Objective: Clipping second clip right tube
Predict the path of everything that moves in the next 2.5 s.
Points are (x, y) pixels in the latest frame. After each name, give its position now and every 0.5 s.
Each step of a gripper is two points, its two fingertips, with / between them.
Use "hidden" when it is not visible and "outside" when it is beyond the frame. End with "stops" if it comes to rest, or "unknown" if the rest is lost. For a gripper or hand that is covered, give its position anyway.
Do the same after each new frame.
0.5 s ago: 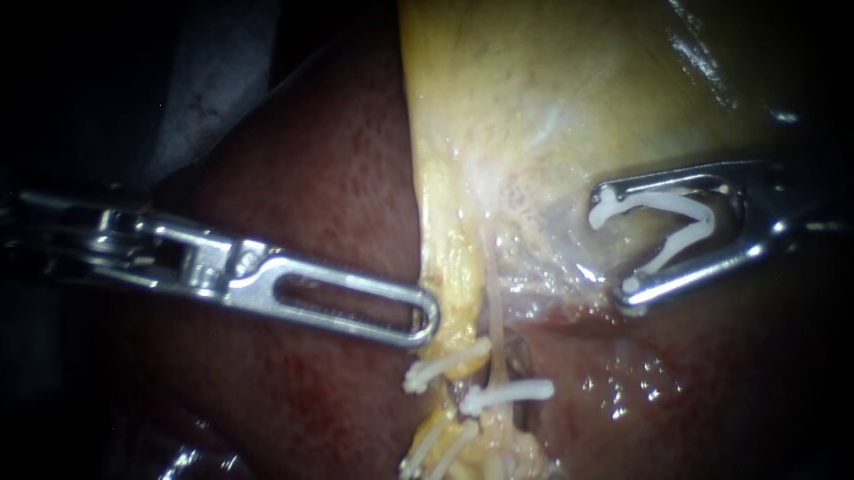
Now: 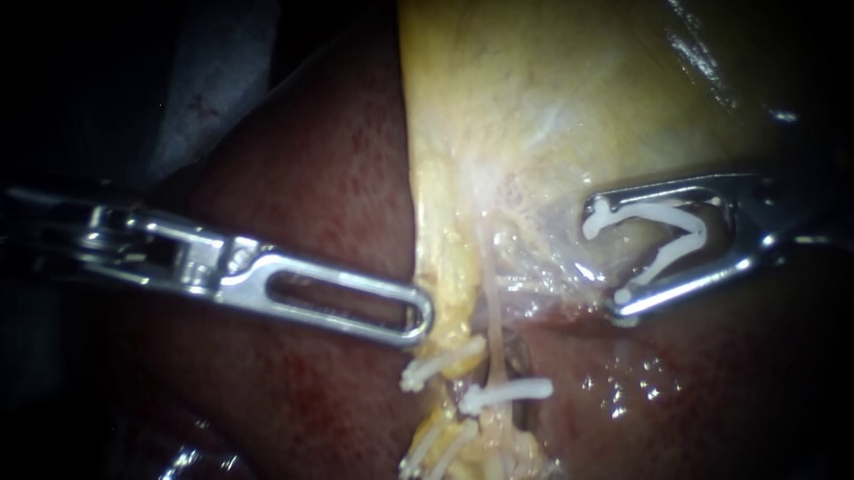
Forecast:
white surgical clip: (649, 248) (625, 264) (589, 310) (549, 351) (513, 369) (494, 369)
yellow duct with clips: (448, 335) (409, 330) (400, 328) stops
left gripper: (431, 320)/(434, 312) (373, 288)/(377, 281) (359, 281)/(364, 275) (358, 283)/(362, 276) (360, 288)/(365, 280) (362, 289)/(367, 281)
right gripper: (587, 204)/(612, 316) (564, 221)/(589, 332) (532, 267)/(551, 373) (499, 309)/(511, 409) (467, 326)/(475, 422) (446, 324)/(454, 423)

